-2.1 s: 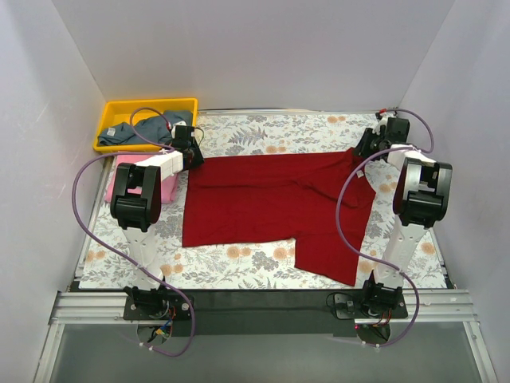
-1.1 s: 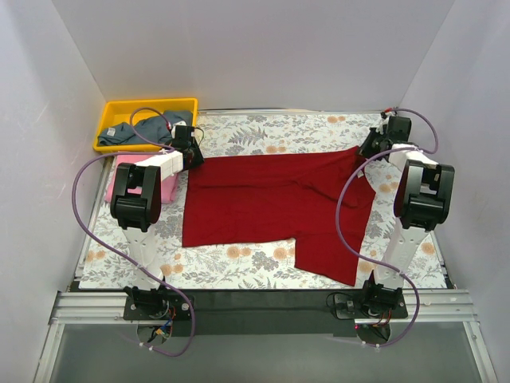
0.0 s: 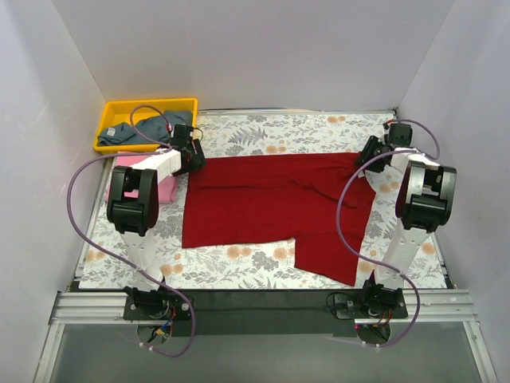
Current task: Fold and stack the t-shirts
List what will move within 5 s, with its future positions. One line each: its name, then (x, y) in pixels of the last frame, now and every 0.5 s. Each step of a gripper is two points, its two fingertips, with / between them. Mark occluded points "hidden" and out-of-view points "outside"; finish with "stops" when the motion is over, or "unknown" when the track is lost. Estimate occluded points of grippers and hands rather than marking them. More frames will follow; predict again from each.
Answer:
robot's left gripper: (186, 171)/(201, 167) (212, 173)/(231, 172) (194, 195)/(213, 193) stops
robot's right gripper: (356, 161)/(363, 165) (310, 175)/(317, 174) (306, 190)/(310, 188) (319, 192)/(324, 189) (329, 197)/(335, 193) (333, 185)/(333, 185) (330, 149)/(331, 148) (321, 161)/(327, 157) (315, 173)/(322, 169) (310, 180)/(316, 175) (317, 178)/(317, 178)

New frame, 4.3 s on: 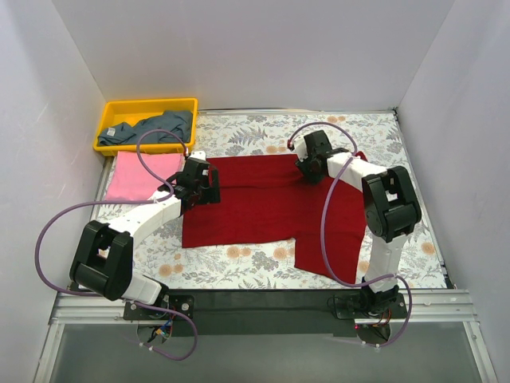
robot's left gripper: (196, 197)/(214, 196) (196, 197)/(214, 196) (196, 197)/(214, 196) (197, 197)/(215, 196) (206, 196)/(224, 195) (217, 181)/(235, 179) (214, 186)/(232, 184) (215, 186)/(233, 184) (251, 189)/(267, 187) (293, 208)/(305, 205) (305, 210)/(313, 207)
robot's right gripper: (312, 180)/(317, 175) (314, 180)/(318, 177) (314, 181)/(314, 181) (312, 203)/(312, 203) (318, 187)/(326, 186) (341, 164)/(348, 167) (339, 168)/(339, 169) (346, 179)/(346, 179) (349, 209)/(349, 209) (348, 206)/(348, 206) (347, 204)/(347, 204)

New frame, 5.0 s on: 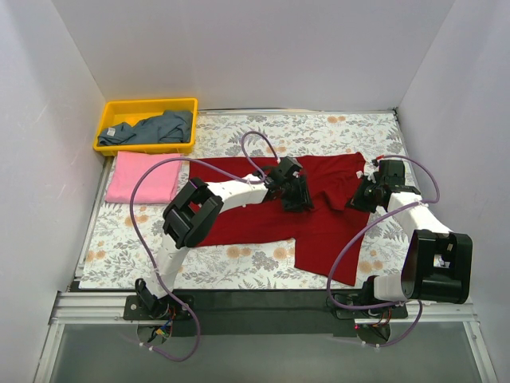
dark red t-shirt: (284, 206) (284, 206) (284, 206) (284, 206) (284, 206) (284, 206) (286, 202) (289, 192) stops
robot's left gripper: (304, 210)/(313, 208) (311, 208)/(312, 208) (306, 209)/(306, 209) (302, 213)/(303, 212) (270, 185)/(280, 182) (209, 161)/(216, 158) (205, 166)/(211, 163) (210, 152)/(218, 148) (201, 157)/(216, 150) (182, 222)/(201, 214) (184, 231)/(201, 223)
robot's right gripper: (347, 204)/(347, 204) (346, 204)/(346, 204) (350, 205)/(350, 205) (351, 214)/(352, 214) (352, 178)/(357, 180) (345, 160)/(349, 162) (358, 158)/(361, 160) (361, 146)/(365, 149) (369, 143)/(377, 147) (363, 212)/(374, 217) (363, 213)/(372, 218)

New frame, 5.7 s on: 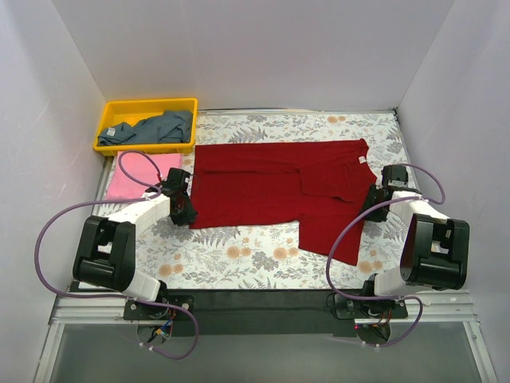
dark red t-shirt: (288, 189) (288, 190) (288, 192) (288, 192) (289, 183) (290, 178) stops
robot's left gripper: (191, 223)/(193, 222) (191, 225)/(191, 225) (190, 221)/(190, 221) (184, 209)/(184, 209) (185, 186)/(185, 186) (190, 183)/(190, 183) (193, 181)/(193, 181) (192, 176)/(212, 166) (263, 203)/(284, 202) (294, 212)/(312, 214) (310, 219)/(317, 219)
robot's right gripper: (360, 215)/(364, 217) (363, 217)/(363, 217) (363, 218)/(363, 218) (367, 208)/(367, 208) (368, 189)/(368, 189) (367, 183)/(367, 183) (368, 186)/(369, 186) (363, 193)/(372, 197) (355, 221)/(365, 225) (356, 221)/(364, 224) (354, 223)/(358, 225)

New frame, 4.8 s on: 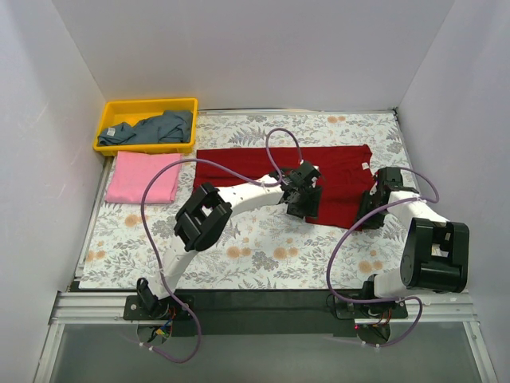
robot's left gripper: (305, 218)/(316, 219) (314, 219)/(314, 219) (309, 177)/(309, 177) (306, 156)/(306, 156) (303, 159)/(303, 159) (299, 167)/(299, 167) (285, 165)/(299, 161) (219, 169)/(238, 161) (207, 186)/(216, 183) (207, 194)/(213, 192) (204, 197)/(210, 195)
robot's right gripper: (354, 223)/(360, 226) (355, 223)/(355, 223) (361, 166)/(361, 166) (354, 150)/(354, 150) (352, 142)/(352, 142) (344, 146)/(344, 146) (342, 149)/(349, 151) (284, 168)/(297, 160) (266, 185)/(275, 170) (268, 187)/(276, 172) (271, 186)/(279, 172)

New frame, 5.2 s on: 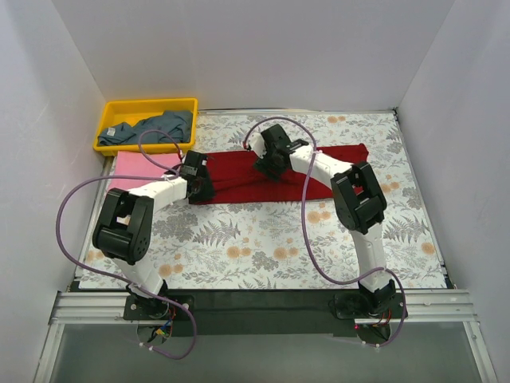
dark red t-shirt: (284, 175) (280, 176) (280, 176) (280, 176) (280, 176) (279, 180) (277, 187) (277, 187) (279, 188) stops
robot's left gripper: (202, 199)/(210, 196) (199, 201)/(212, 197) (198, 187)/(210, 182) (189, 180)/(201, 173) (193, 199)/(203, 193) (192, 204)/(200, 199) (187, 221)/(201, 212) (194, 221)/(206, 214) (195, 222)/(203, 215) (194, 231)/(207, 221) (191, 218)/(205, 208)
robot's right gripper: (274, 174)/(282, 161) (285, 160)/(296, 149) (288, 172)/(302, 162) (301, 176)/(311, 173) (338, 181)/(348, 184) (372, 191)/(379, 199) (360, 179)/(368, 185) (309, 190)/(315, 193) (340, 187)/(344, 192) (355, 177)/(360, 182) (331, 156)/(337, 159)

